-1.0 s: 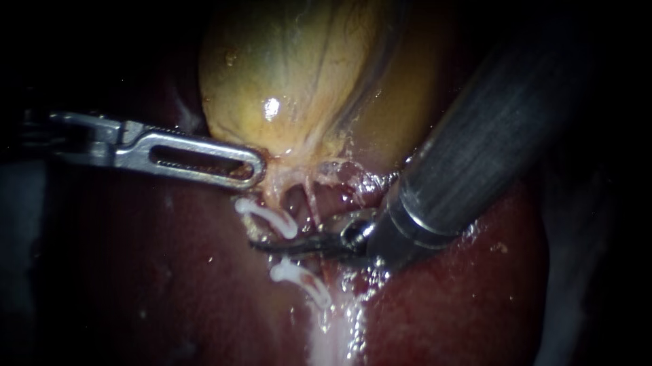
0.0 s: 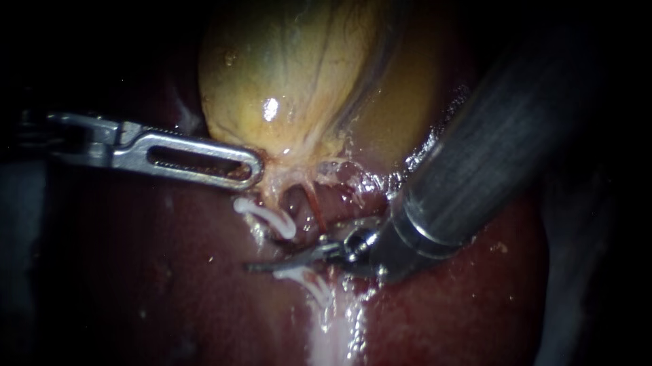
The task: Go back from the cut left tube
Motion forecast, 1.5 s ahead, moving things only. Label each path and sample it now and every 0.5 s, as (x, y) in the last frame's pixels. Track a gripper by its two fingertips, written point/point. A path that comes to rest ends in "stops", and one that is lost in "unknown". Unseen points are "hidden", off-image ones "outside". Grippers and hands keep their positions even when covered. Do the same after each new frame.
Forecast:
right gripper: (243, 267)/(249, 264) (294, 292)/(299, 258) (370, 267)/(363, 216) (398, 252)/(384, 196)

